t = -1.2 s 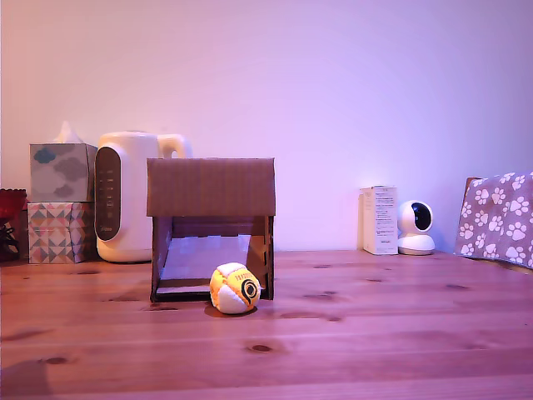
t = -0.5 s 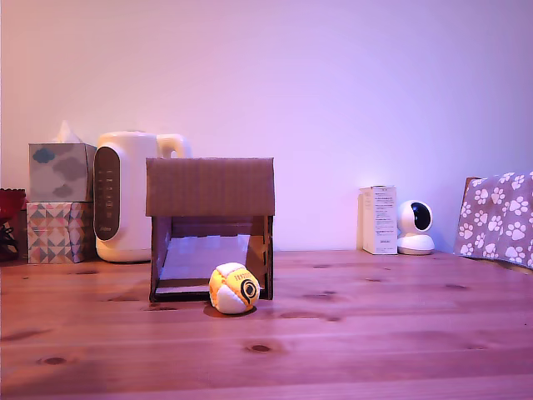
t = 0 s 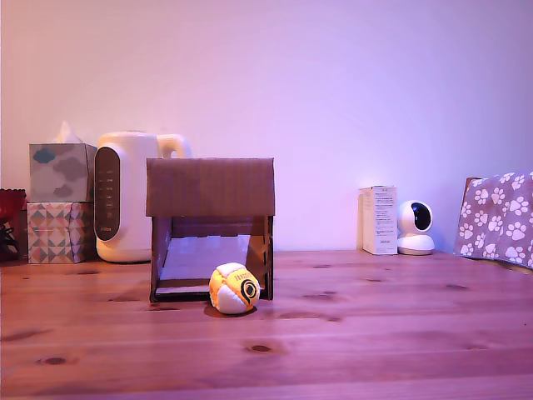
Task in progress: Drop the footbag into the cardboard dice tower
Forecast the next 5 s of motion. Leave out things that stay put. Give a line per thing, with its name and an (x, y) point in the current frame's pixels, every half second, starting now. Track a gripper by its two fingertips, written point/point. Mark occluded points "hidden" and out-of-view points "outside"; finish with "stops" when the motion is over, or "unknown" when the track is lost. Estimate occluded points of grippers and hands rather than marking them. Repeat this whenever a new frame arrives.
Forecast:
yellow and white footbag: (235, 288) (235, 288) (235, 288) (235, 288) (235, 288) (235, 288) (237, 277) (245, 223) (229, 130) (220, 87) (216, 112)
gripper: outside (85, 129)/(86, 128) (180, 210)/(181, 210) (172, 246)/(214, 233) (193, 257)/(240, 248) (223, 279)/(269, 274) (232, 288)/(245, 287) (245, 231)/(251, 229) (231, 129)/(236, 125) (211, 79)/(216, 76) (219, 116)/(224, 114)

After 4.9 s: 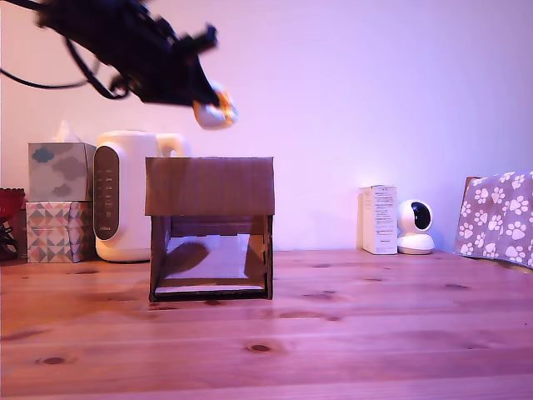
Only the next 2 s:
yellow and white footbag: (215, 106) (221, 136) (209, 281) (207, 289) (207, 289)
gripper: (216, 107)/(221, 105) (221, 134)/(227, 132) (205, 129)/(221, 124) (189, 74)/(190, 74) (164, 112)/(164, 112)

